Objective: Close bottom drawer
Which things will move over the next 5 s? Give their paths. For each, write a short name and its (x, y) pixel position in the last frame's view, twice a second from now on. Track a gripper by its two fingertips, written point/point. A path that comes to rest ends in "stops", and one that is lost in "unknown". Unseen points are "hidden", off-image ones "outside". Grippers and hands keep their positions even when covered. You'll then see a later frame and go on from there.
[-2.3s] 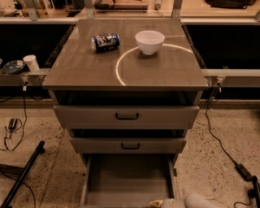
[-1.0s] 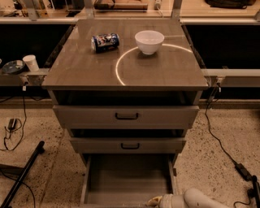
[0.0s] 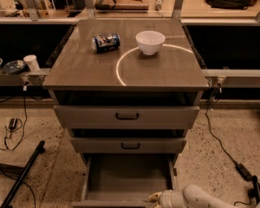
robot gripper with yellow fingers: (147, 200)/(146, 206) (146, 197)/(145, 205) (145, 196)/(145, 204) stops

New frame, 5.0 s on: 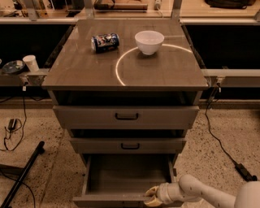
grey bottom drawer with black handle: (129, 178) (129, 176) (129, 176) (129, 174) (129, 173) (129, 172) (129, 172) (129, 171) stops
robot gripper with yellow fingers: (145, 195)/(144, 203) (144, 192)/(144, 199) (144, 191)/(144, 198) (144, 189)/(144, 196) (144, 188)/(143, 195) (144, 187)/(143, 194) (144, 186)/(144, 193) (144, 185)/(144, 192) (144, 184)/(144, 191) (144, 184)/(144, 190) (144, 182)/(143, 188)

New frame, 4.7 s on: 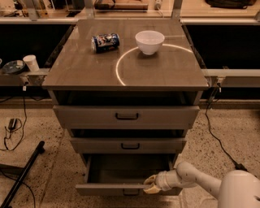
grey bottom drawer with black handle: (129, 170) (129, 169) (130, 168) (130, 168) (130, 168) (130, 168) (130, 168) (130, 165) stops
robot gripper with yellow fingers: (143, 183)/(143, 190) (144, 181)/(143, 188) (144, 181)/(143, 187) (144, 180)/(144, 187) (144, 180)/(144, 186) (144, 180)/(144, 186) (144, 180)/(144, 186) (150, 166)/(147, 198) (151, 162)/(147, 195) (151, 159)/(148, 192) (152, 161)/(150, 196)

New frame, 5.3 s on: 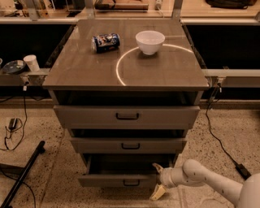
robot gripper with yellow fingers: (153, 164)/(151, 199) (157, 174)/(156, 206) (158, 176)/(158, 206) (154, 183)/(153, 205) (152, 188)/(152, 201) (152, 192)/(152, 197) (151, 196)/(151, 198) (149, 199)/(149, 201) (149, 201)/(149, 204) (148, 202)/(148, 204) (147, 199)/(147, 201)

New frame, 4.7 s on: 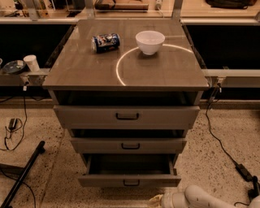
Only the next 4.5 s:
grey bottom drawer with black handle: (130, 165) (130, 165) (130, 165) (130, 165) (130, 162) (130, 162) (130, 162) (130, 161) (130, 158) (130, 155)
robot gripper with yellow fingers: (148, 202)/(148, 204) (147, 197)/(147, 200) (146, 193)/(146, 195) (146, 188)/(146, 190) (145, 183)/(145, 185) (145, 182)/(145, 184) (146, 180)/(145, 187) (147, 178)/(145, 193) (149, 173)/(146, 196) (152, 169)/(148, 199)

